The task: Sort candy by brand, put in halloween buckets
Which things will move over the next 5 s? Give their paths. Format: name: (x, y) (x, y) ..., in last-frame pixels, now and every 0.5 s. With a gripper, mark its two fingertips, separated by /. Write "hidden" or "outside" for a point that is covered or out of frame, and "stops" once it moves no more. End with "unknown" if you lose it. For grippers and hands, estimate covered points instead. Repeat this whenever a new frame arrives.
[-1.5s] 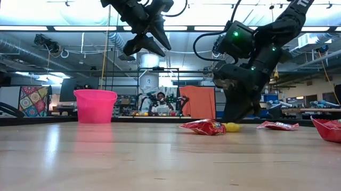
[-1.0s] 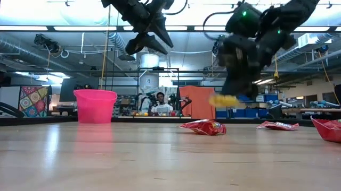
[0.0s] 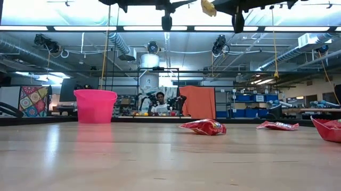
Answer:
yellow candy packet: (208, 7) (203, 7) (198, 6) (197, 4) (198, 2) (193, 1) (173, 2) (104, 4) (62, 8) (74, 47) (94, 77)
robot's left gripper: outside (196, 8)/outside (198, 7)/outside (202, 14)/(203, 6) (203, 0)/(203, 0) outside outside (127, 14)/(127, 14) (80, 6)/(80, 6) (93, 50)/(93, 50) (108, 76)/(108, 76)
robot's right gripper: (208, 7)/(208, 7) (206, 2)/(206, 3) (200, 6)/(200, 6) (199, 4)/(199, 4) outside outside/(200, 4) (202, 4)/(201, 15) (204, 11)/(203, 21) (207, 9)/(205, 20) stops

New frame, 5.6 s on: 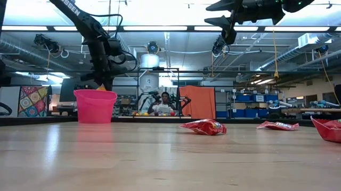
red candy packet: (278, 126) (278, 126) (278, 126) (278, 126) (279, 126) (281, 126) (275, 121) (247, 85) (215, 12) hidden (210, 1)
robot's left gripper: (110, 95)/(110, 95) (108, 87)/(113, 86) (144, 46)/(149, 43) (161, 33)/(166, 28) (162, 32)/(167, 26) (162, 32)/(167, 26) (163, 32)/(168, 26) (164, 27)/(168, 21) outside outside outside
robot's right gripper: (207, 9)/(205, 20) (207, 15)/(206, 26) (238, 73)/(242, 78) (264, 98)/(270, 100) (269, 116)/(276, 119) (276, 127)/(282, 129) (279, 129)/(280, 129) (241, 87)/(241, 87) (215, 0)/(215, 0) outside outside

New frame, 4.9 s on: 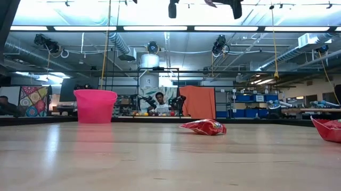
red candy packet: (210, 1) (209, 2) (205, 0) (199, 0) (176, 2) (153, 4) (105, 3) (61, 2) hidden hidden hidden
robot's left gripper: outside outside outside outside outside outside (132, 2)/(133, 0) outside outside outside outside
robot's right gripper: outside outside outside outside outside (217, 2)/(218, 10) (217, 0)/(218, 8) outside/(218, 6) stops

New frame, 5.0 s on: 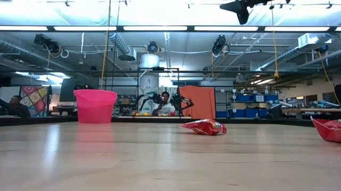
red candy packet: (205, 127) (205, 127) (205, 127) (202, 128) (199, 129) (194, 128) (190, 96) (196, 34) (202, 6) (203, 7) (201, 9)
robot's left gripper: outside (113, 17)/(123, 10) (156, 36)/(163, 30) (162, 33)/(168, 26) (165, 31)/(170, 23) (164, 31)/(169, 24) (165, 30)/(170, 23) (171, 2)/outside (185, 2)/outside (193, 3)/outside (199, 10)/outside
robot's right gripper: outside/(220, 6) (233, 26)/(234, 33) (238, 37)/(240, 45) (222, 80)/(226, 89) (204, 110)/(209, 119) (195, 129)/(200, 134) (190, 101)/(190, 101) (194, 26)/(195, 26) (207, 3)/(207, 3) (208, 6)/(208, 6) (204, 5)/(204, 5)

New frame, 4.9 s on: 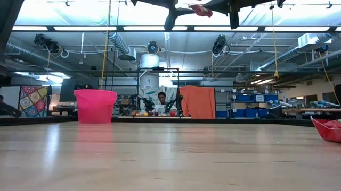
red candy packet: (201, 10) (200, 4) (192, 2) (145, 8) (90, 24) (22, 6) hidden hidden hidden hidden hidden
robot's left gripper: (199, 9)/outside (202, 3)/outside outside (148, 11)/(148, 10) (108, 29)/(109, 29) (27, 2)/(29, 2) outside outside (94, 2)/outside (145, 8)/(149, 5) (152, 11)/(156, 7)
robot's right gripper: (204, 6)/(204, 6) (203, 1)/(203, 1) outside (209, 2)/(210, 11) (212, 2)/(211, 11) (214, 3)/(213, 12) (215, 2)/(213, 12) (215, 1)/(213, 11) (238, 40)/(240, 48) (288, 50)/(295, 57) (307, 63)/(322, 70)

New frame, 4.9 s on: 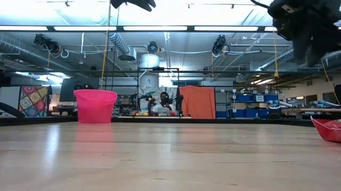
robot's left gripper: (151, 11)/(155, 7) (156, 7)/(160, 2) (157, 6)/(160, 1) (157, 6)/(160, 1) (157, 5)/(160, 1) outside outside outside outside outside outside
robot's right gripper: (298, 59)/(311, 66) (325, 94)/outside outside outside (311, 83)/(311, 83) outside outside outside outside outside outside

